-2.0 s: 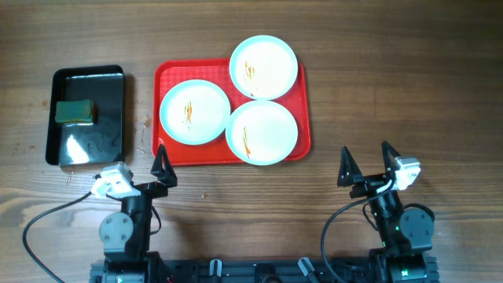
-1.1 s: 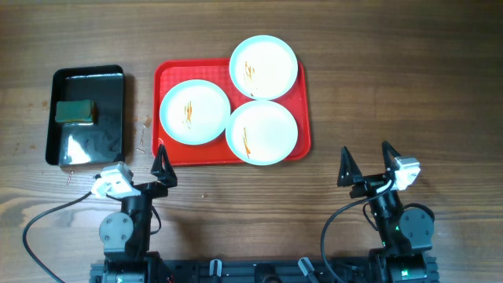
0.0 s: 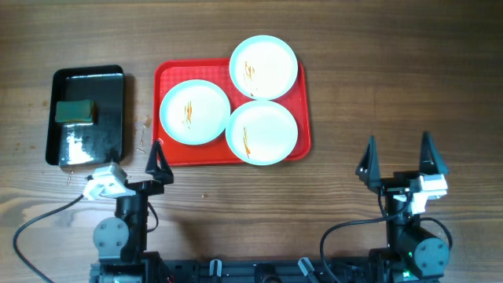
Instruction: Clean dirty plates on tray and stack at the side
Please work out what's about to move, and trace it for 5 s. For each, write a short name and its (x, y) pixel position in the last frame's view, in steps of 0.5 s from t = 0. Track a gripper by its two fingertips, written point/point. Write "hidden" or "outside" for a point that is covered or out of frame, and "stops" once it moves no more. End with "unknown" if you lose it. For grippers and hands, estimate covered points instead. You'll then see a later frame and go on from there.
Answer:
green and yellow sponge: (75, 112) hidden (75, 112) (75, 112) (77, 112) (89, 114) (112, 117) (119, 116) (122, 115) (135, 112) (152, 108)
black water tray: (86, 116) (86, 116) (86, 116) (86, 116) (86, 116) (90, 115) (101, 112) (105, 111) stops
robot's left gripper: (116, 148)/(155, 141) (95, 105)/(141, 92) (133, 64)/(174, 49) (79, 101)/(103, 67) (66, 125)/(75, 90) (78, 121)/(82, 108) (115, 112)/(120, 106) (96, 99)/(127, 98) (123, 110)/(132, 105) (120, 89)/(120, 89) (139, 81)/(139, 81)
robot's right gripper: (373, 136)/(424, 131) (349, 64)/(402, 42) (316, 36)/(352, 22) (239, 64)/(270, 59) (218, 75)/(247, 71) (218, 78)/(247, 73) (218, 77)/(246, 73) (218, 77)/(246, 73) (218, 77)/(246, 73) (223, 90)/(243, 89) (221, 97)/(235, 97)

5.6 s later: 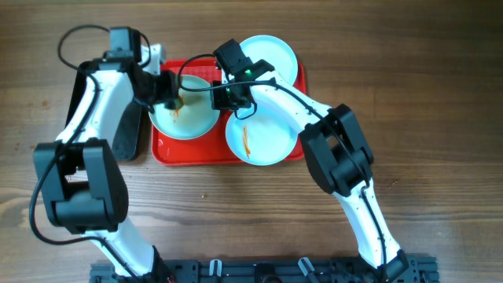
pale blue plate: (185, 107) (189, 106) (189, 108) (187, 109) (188, 111) (188, 112) (188, 113) (184, 115) (185, 113) (198, 96) (211, 79)
green and yellow sponge: (174, 102) (186, 105) (193, 106) (175, 115) (176, 117) (178, 120) (178, 98) (168, 72) (150, 86) (143, 88) (136, 89)
robot's left gripper: (175, 92)/(175, 92) (178, 100)/(178, 100) (195, 117)/(195, 117) (177, 117)/(177, 117) (208, 102)/(208, 102) (164, 118)/(164, 118) (195, 103)/(195, 103) (161, 73)/(161, 73) (152, 78)/(152, 78) (130, 81)/(130, 81) (130, 81)/(130, 81)
robot's right gripper: (217, 104)/(217, 104) (221, 103)/(221, 103) (218, 107)/(218, 107) (219, 107)/(219, 107) (222, 104)/(223, 104) (218, 107)/(218, 107) (220, 105)/(220, 105) (215, 109)/(220, 109) (229, 110)/(229, 110) (247, 74)/(248, 74) (237, 65)/(237, 65)

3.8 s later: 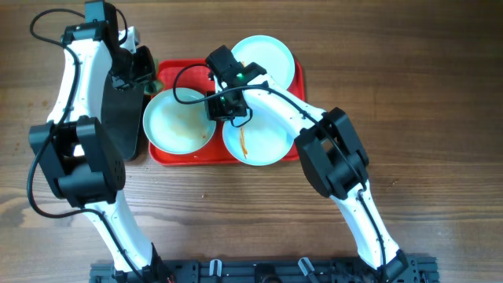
pale blue plate: (179, 120) (193, 103) (206, 86) (219, 69) (268, 51) (360, 67) (356, 94) stops
pale blue plate: (259, 134) (262, 134) (265, 134) (269, 134) (269, 134) (269, 134) (269, 134) (269, 134) (256, 133) (209, 123) (205, 122)
green and yellow sponge: (153, 86) (146, 87) (139, 89) (131, 90) (132, 92) (142, 92) (152, 91) (158, 91) stops
robot's left gripper: (154, 78)/(154, 78) (136, 80)/(136, 80) (130, 81)/(130, 81) (130, 81)/(130, 81) (130, 83)/(131, 83) (145, 85)/(146, 85) (155, 84)/(155, 84) stops
robot's right gripper: (213, 117)/(214, 117) (239, 83)/(239, 83) (246, 69)/(246, 69) (237, 60)/(237, 60) (248, 54)/(249, 54) (398, 88)/(399, 88) (351, 80)/(363, 87) (300, 136)/(309, 138) (301, 141)/(301, 141) (240, 124)/(240, 124) (237, 115)/(242, 115)

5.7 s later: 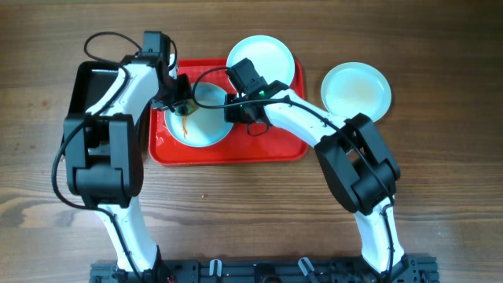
pale blue plate: (199, 115) (200, 125) (194, 114) (195, 112) (200, 112) (195, 125) (193, 113) (195, 117) (209, 87) (220, 65) (222, 55)
green and yellow sponge: (186, 106) (192, 139) (177, 122) (187, 113) (208, 106) (204, 134) (185, 115) (142, 112) stops
robot's left gripper: (185, 100)/(185, 100) (195, 137)/(195, 137) (181, 109)/(181, 109) (199, 129)/(199, 129) (198, 96)/(198, 96) (204, 133)/(204, 133) (183, 108)/(183, 108) (141, 105)/(141, 105) (137, 103)/(137, 103) stops
robot's right gripper: (233, 114)/(233, 114) (231, 115)/(232, 115) (232, 111)/(233, 111) (235, 111)/(235, 111) (234, 110)/(234, 110) (228, 115)/(228, 115) (228, 113)/(228, 113) (228, 112)/(232, 112) (234, 114)/(234, 114) (259, 59)/(260, 59) (248, 28)/(248, 28)

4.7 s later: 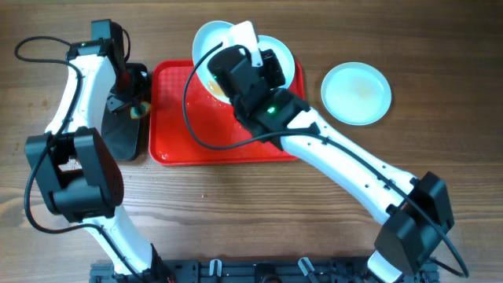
pale blue plate: (222, 62) (222, 50) (200, 107) (194, 123) (195, 116) (197, 105) (201, 101) stops
green and yellow sponge: (140, 109) (140, 109) (146, 107) (147, 107) (158, 110) (174, 120) (196, 122) (194, 115) (184, 102) stops
robot's left gripper: (137, 102)/(138, 102) (137, 101)/(137, 101) (145, 100)/(145, 100) (145, 100)/(145, 100) (145, 100)/(145, 100) (176, 116)/(176, 116) (191, 119)/(191, 118) (195, 107)/(196, 107) (176, 92)/(176, 92) (216, 100)/(216, 100) (173, 99)/(173, 99)
robot's right gripper: (257, 51)/(257, 51) (246, 29)/(246, 29) (229, 107)/(229, 107) (217, 101)/(222, 98) (224, 107)/(224, 107) (230, 105)/(231, 105) (233, 102)/(233, 102) stops

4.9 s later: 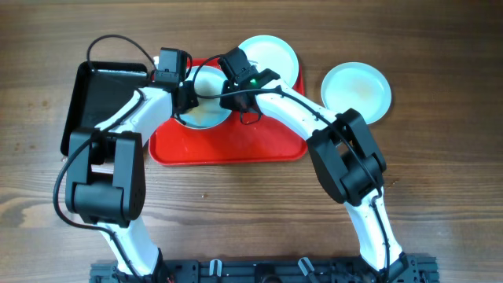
pale blue plate: (200, 97) (200, 98) (200, 99) (204, 93) (208, 85) (218, 69) (225, 66) (220, 101) (221, 123) (218, 122) (239, 101)
green and yellow sponge: (188, 103) (187, 97) (187, 90) (172, 90) (156, 86) (149, 84) stops
robot's left gripper: (179, 99)/(179, 99) (204, 104)/(204, 104) (186, 85)/(186, 85) (149, 69)/(149, 69) (143, 75)/(144, 75) stops
robot's right gripper: (234, 101)/(234, 101) (234, 101)/(234, 101) (234, 101)/(234, 101) (232, 100)/(236, 101) (232, 105)/(233, 105) (255, 60)/(255, 60) (245, 47)/(245, 47) (240, 84)/(240, 84) (281, 80)/(289, 80) (248, 123)/(259, 124) (245, 122)/(245, 122)

